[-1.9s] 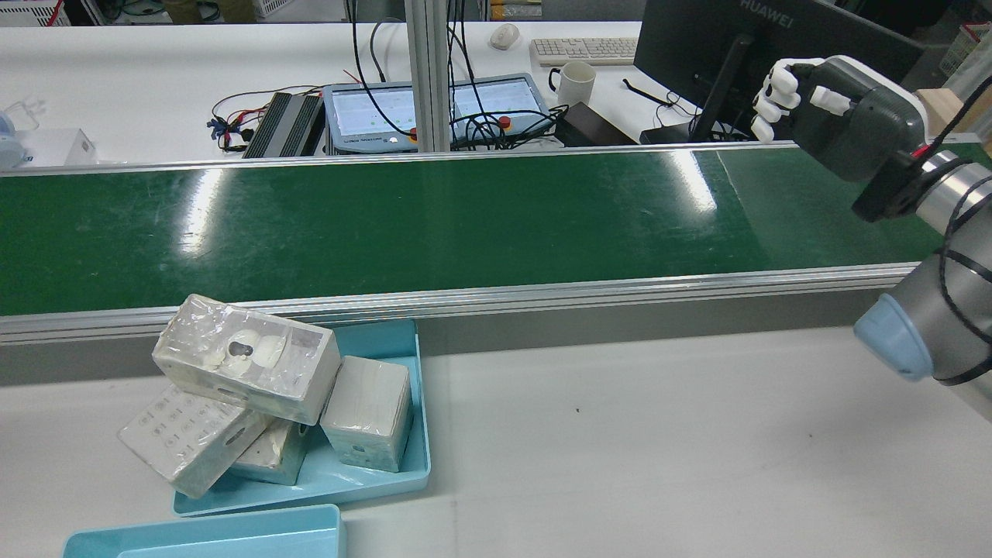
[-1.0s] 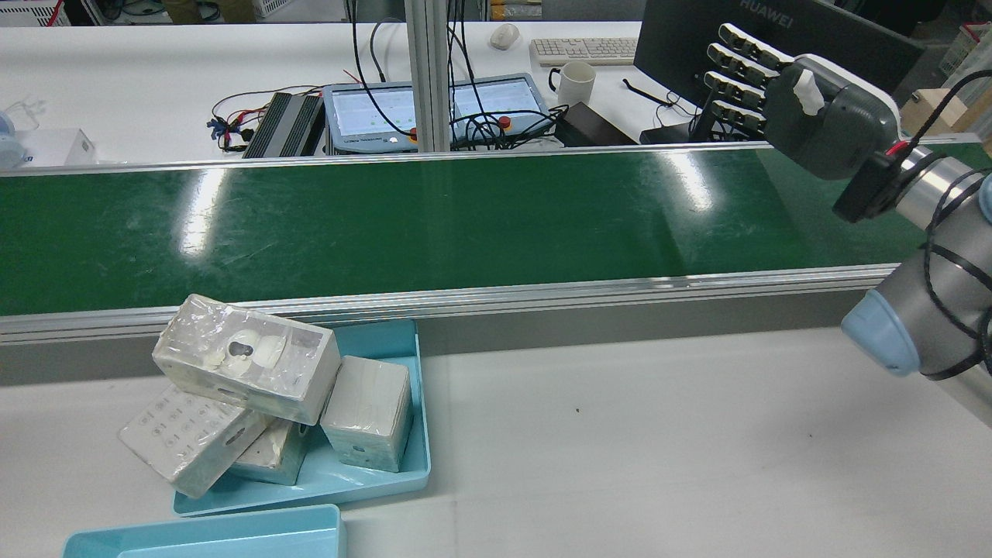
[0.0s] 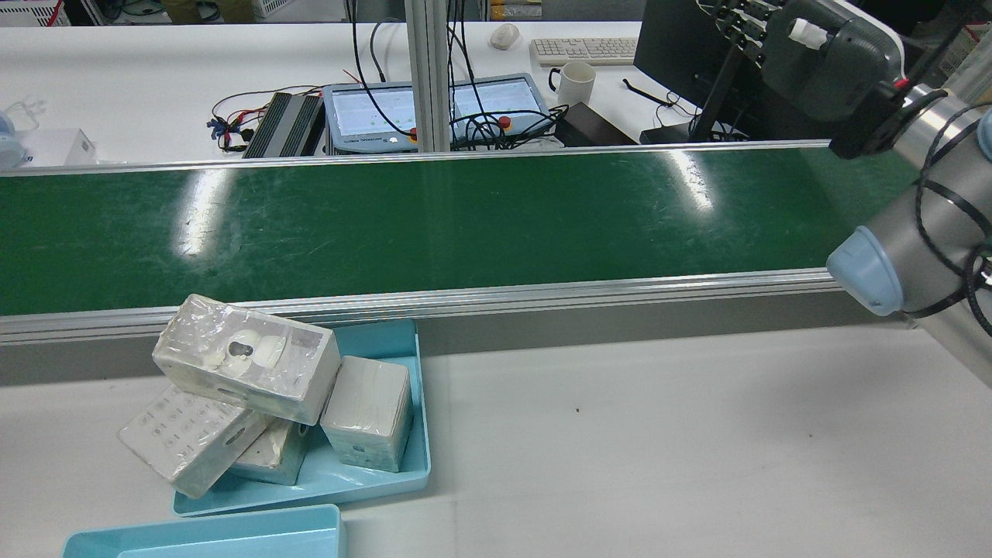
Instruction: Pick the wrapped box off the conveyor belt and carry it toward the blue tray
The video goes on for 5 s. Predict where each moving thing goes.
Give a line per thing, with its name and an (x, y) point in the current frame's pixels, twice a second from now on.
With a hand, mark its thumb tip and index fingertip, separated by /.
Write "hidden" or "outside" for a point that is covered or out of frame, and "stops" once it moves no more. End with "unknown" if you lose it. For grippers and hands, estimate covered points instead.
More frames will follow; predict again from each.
plastic-wrapped white box: hidden hidden hidden (0, 208) (0, 207) (9, 205) (25, 204) (42, 203) (67, 201) (93, 200) (123, 198)
five-fingered robot hand: (794, 29)/(699, 0) (773, 40)/(682, 17) (777, 56)/(672, 25) (777, 53)/(670, 23) (765, 41)/(669, 18) (712, 60)/(634, 22) (621, 101)/(572, 33) (542, 135)/(519, 43) (568, 113)/(547, 38) (626, 92)/(623, 41) (667, 90)/(666, 42)

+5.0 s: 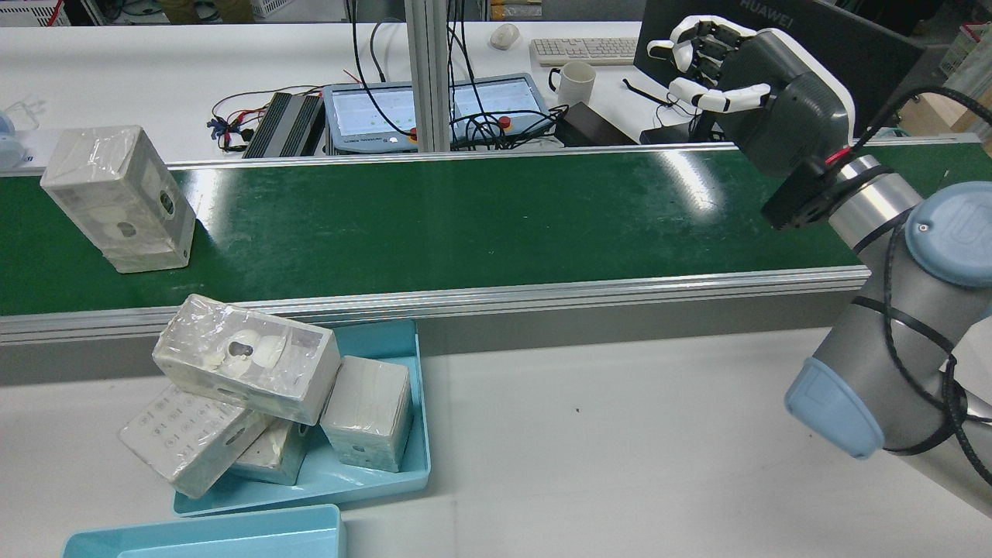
plastic-wrapped white box: (121, 198) (154, 197) (186, 195) (218, 194) (249, 192) (281, 191) (312, 190) (343, 189) (374, 187) (397, 188) (397, 186)
five-fingered robot hand: (671, 87)/(671, 40) (615, 128)/(593, 66) (536, 136)/(522, 63) (459, 146)/(454, 63) (394, 168)/(403, 78) (388, 202)/(397, 112) (387, 226)/(396, 136) stops

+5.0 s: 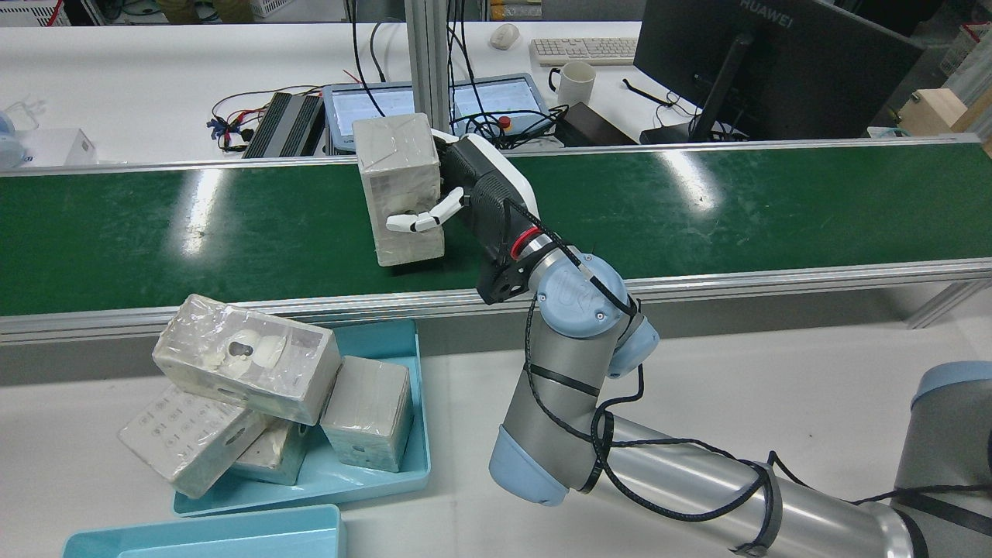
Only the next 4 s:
plastic-wrapped white box: (400, 188) (357, 171) (299, 218) (241, 265) (224, 289) (231, 290) (256, 291) (303, 296) (351, 301)
wrapped white box with dark spot: (248, 358) (248, 358) (248, 358) (248, 358) (251, 357) (253, 356) (253, 353) (258, 348) (262, 344)
wrapped white box with printed icons: (198, 431) (198, 431) (198, 431) (198, 431) (198, 431) (198, 431) (194, 431) (185, 430) (176, 429)
five-fingered robot hand: (387, 223)/(394, 135) (343, 205)/(355, 112) (287, 253)/(300, 149) (230, 302)/(245, 186) (217, 332)/(221, 204) (239, 345)/(241, 183) (270, 348)/(276, 161) (310, 344)/(311, 153) (349, 339)/(347, 146)

